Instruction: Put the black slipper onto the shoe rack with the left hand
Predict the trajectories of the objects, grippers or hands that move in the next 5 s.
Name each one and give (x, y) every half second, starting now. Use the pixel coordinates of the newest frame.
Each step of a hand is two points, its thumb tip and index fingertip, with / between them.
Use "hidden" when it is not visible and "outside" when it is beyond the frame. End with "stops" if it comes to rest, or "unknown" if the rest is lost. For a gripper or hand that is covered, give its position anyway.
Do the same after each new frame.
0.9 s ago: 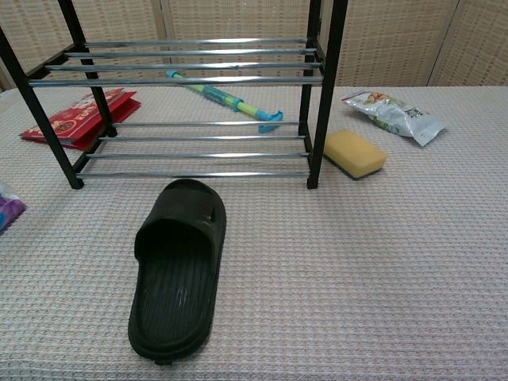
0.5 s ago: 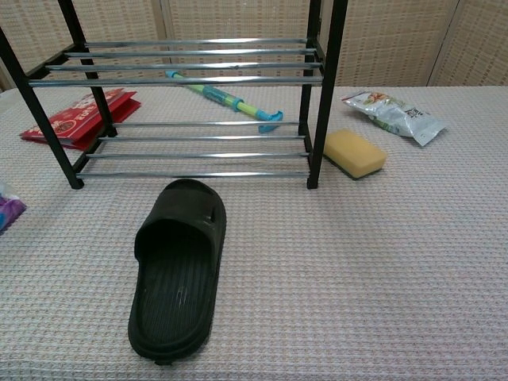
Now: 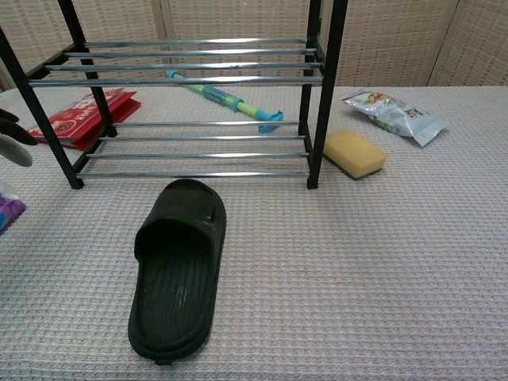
black slipper: (178, 270) (178, 270) (178, 270) (179, 271) (179, 270) (179, 270) (178, 270) (181, 268) (163, 248) (161, 211) (179, 174)
left robot hand: (0, 222)/(29, 164) (37, 282)/(131, 231) (96, 298)/(201, 275) (127, 314)/(231, 306) (120, 311)/(220, 305) (126, 318)/(220, 311) (130, 320)/(218, 315) (135, 319)/(221, 308) (114, 301)/(204, 282) (116, 263)/(200, 242) (146, 220)/(217, 202)

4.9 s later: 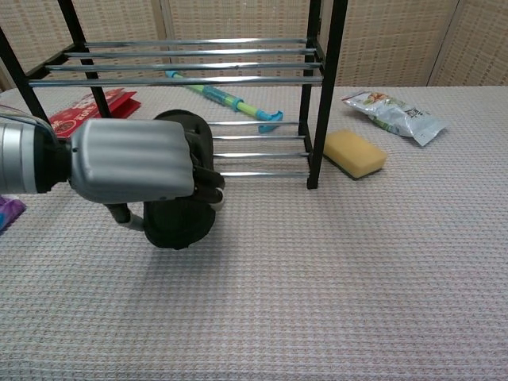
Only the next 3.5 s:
black slipper: (179, 179) (177, 154) (172, 140) (161, 134) (151, 138) (144, 147) stops
left robot hand: (145, 225)/(217, 208) (149, 197)/(214, 180) (148, 181)/(210, 166) (135, 171)/(199, 161) (122, 170)/(188, 160) (115, 175)/(183, 160) (93, 180)/(164, 163) (63, 192)/(136, 162)

